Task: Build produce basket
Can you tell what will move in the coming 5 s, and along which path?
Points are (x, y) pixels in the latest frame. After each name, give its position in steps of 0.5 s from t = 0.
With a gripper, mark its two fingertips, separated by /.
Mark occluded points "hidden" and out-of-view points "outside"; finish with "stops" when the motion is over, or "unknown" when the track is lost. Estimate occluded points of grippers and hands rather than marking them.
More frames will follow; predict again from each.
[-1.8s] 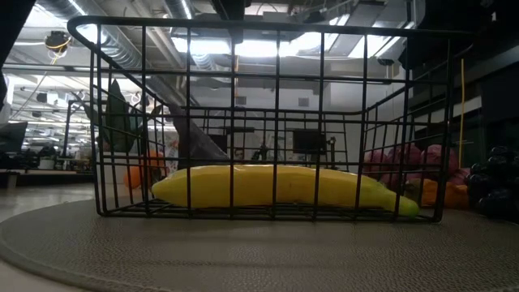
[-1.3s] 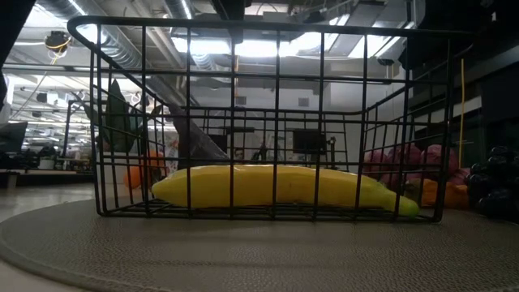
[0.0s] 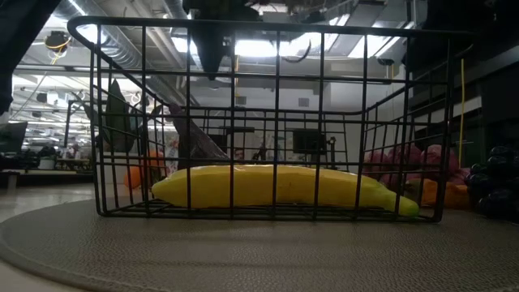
reddish sweet potato: hidden hidden hidden hidden hidden hidden hidden (279, 97) (285, 25) (282, 6) (277, 164)
robot's left gripper: (212, 81)/(208, 75) (233, 132)/(234, 124) (240, 156)/(240, 154) (242, 170)/(244, 170) (232, 184)/(234, 184) (220, 192)/(223, 192) (241, 180)/(242, 181) (278, 104)/(279, 103) (264, 51)/(263, 48) (262, 30)/(260, 24) (261, 34)/(260, 24)

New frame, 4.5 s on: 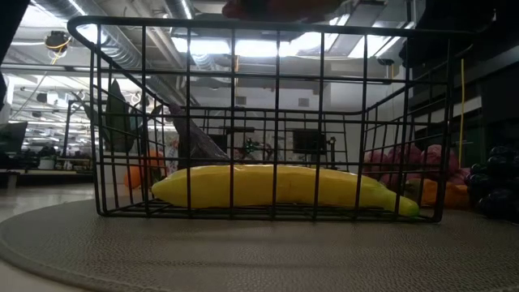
yellow banana: (282, 187) (287, 186) (299, 189) (303, 190) stops
reddish sweet potato: (282, 6) (277, 164) hidden hidden hidden hidden hidden hidden hidden hidden hidden
robot's left gripper: (262, 30)/(260, 24) (261, 34)/(260, 24) (258, 44)/(259, 35) (213, 61)/(212, 59) (203, 63)/(206, 64) (176, 95)/(180, 95) (120, 129)/(123, 130) (139, 171)/(144, 172) (192, 148)/(197, 149) (218, 135)/(217, 135) (216, 144)/(213, 146)
robot's right gripper: (401, 65)/(404, 73) (401, 65)/(404, 73) (400, 66)/(403, 74) (391, 70)/(397, 77) (395, 73)/(400, 80) (398, 75)/(402, 82) (398, 76)/(403, 82) (396, 75)/(401, 81) (396, 74)/(401, 81) stops

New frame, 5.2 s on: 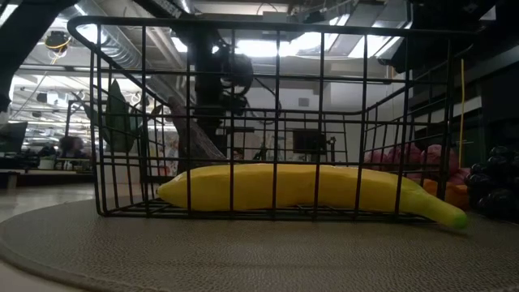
orange pepper: hidden (138, 172) (137, 172) (135, 172) (129, 172) (119, 170) (115, 161) (143, 119) (203, 83) (249, 118) (295, 153)
robot's left gripper: (210, 152)/(210, 153) (207, 170)/(209, 172) (155, 148)/(154, 151) (152, 150)/(150, 151) (136, 168)/(132, 170) (127, 179)/(123, 182) (125, 175)/(124, 175) (161, 123)/(161, 123) (237, 58)/(237, 58) outside outside
robot's right gripper: (392, 72)/(397, 77) (392, 72)/(397, 77) (395, 85)/(400, 90) (406, 91)/(410, 99) (407, 91)/(411, 100) (407, 91)/(411, 100) (404, 91)/(408, 98) (403, 90)/(408, 98) (401, 89)/(405, 96) (397, 87)/(402, 94) (394, 84)/(399, 91)

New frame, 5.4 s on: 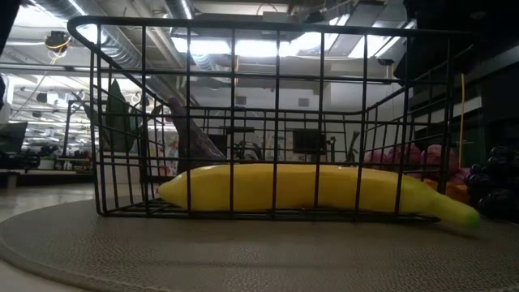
robot's left gripper: outside outside outside (162, 17)/(162, 10) (153, 48)/(150, 38) (140, 69)/(134, 60) (138, 91)/(132, 84) (136, 100)/(129, 94) stops
robot's right gripper: (394, 84)/(399, 91) (393, 83)/(398, 90) (393, 83)/(397, 90) (388, 80)/(393, 86) (385, 77)/(390, 83) (385, 77)/(390, 83) (385, 77)/(391, 83) (386, 78)/(391, 84) (386, 79)/(392, 85) (384, 78)/(390, 84) (346, 64)/(352, 70)

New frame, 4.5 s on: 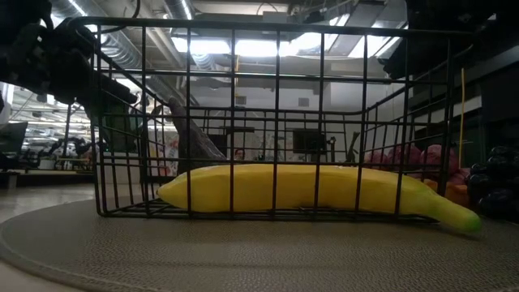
robot's right gripper: (384, 78)/(390, 84) (346, 64)/(352, 70) (333, 83)/(338, 86) (340, 145)/(342, 145) (339, 177)/(341, 177) (333, 184)/(334, 184) (321, 182)/(324, 182) (337, 184)/(341, 184) (339, 172)/(343, 173) (337, 174)/(342, 174) (339, 192)/(344, 191)

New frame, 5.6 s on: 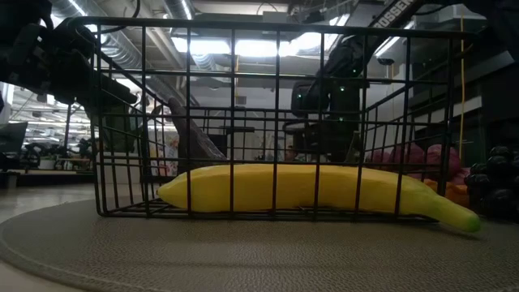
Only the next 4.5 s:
red chili pepper: hidden (282, 100) hidden hidden (305, 2) (308, 2) hidden hidden hidden (187, 174)
robot's right gripper: (338, 193)/(340, 192) (310, 147)/(311, 147) (256, 44)/(256, 48) outside (302, 12)/(302, 18) outside/(290, 7) outside outside outside outside

